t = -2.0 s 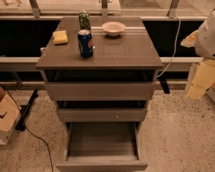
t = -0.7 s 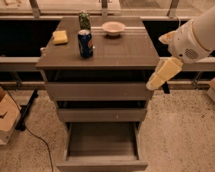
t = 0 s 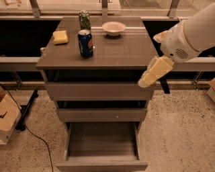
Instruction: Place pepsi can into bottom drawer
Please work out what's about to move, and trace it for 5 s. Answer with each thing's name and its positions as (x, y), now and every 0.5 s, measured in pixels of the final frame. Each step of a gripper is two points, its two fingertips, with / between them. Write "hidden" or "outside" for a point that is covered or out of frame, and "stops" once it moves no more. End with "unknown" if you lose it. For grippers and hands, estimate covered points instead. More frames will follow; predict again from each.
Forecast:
blue pepsi can: (85, 44) (85, 44) (85, 44) (85, 44) (85, 44) (85, 44) (85, 44) (89, 44) (96, 44) (103, 48) (101, 63)
robot gripper with yellow fingers: (140, 84)/(154, 38) (115, 71)/(129, 32) (100, 64)/(113, 29) (90, 60)/(103, 29) (83, 56)/(95, 30) (78, 52)/(88, 32) (77, 46)/(82, 36) (81, 45)/(86, 35) (88, 46)/(94, 35) (94, 51)/(100, 37) (91, 67)/(98, 52)

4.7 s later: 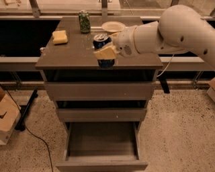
blue pepsi can: (104, 51) (100, 70) (91, 87) (91, 92) (90, 96) (94, 101) (98, 110) (100, 119) (103, 126) (103, 127) (103, 130)
robot gripper with yellow fingers: (95, 54)/(101, 40) (89, 74)/(96, 58) (81, 92)/(88, 75) (80, 96)/(87, 80) (80, 100)/(86, 84) (85, 106)/(90, 90) (90, 115)/(94, 100) (93, 124)/(97, 110) (96, 130)/(99, 118) (96, 132)/(99, 119) (96, 135)/(99, 122)

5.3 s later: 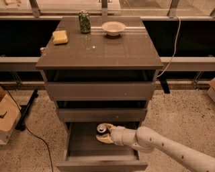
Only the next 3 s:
blue pepsi can: (103, 133) (103, 136) (103, 138) (103, 139) (104, 141) (103, 144) (98, 149)
robot gripper with yellow fingers: (96, 137)/(100, 125) (97, 139)/(100, 128) (97, 141)/(100, 130) (97, 142)/(100, 132) (98, 144)/(101, 134) (98, 148)/(104, 135) (98, 155)/(112, 131)

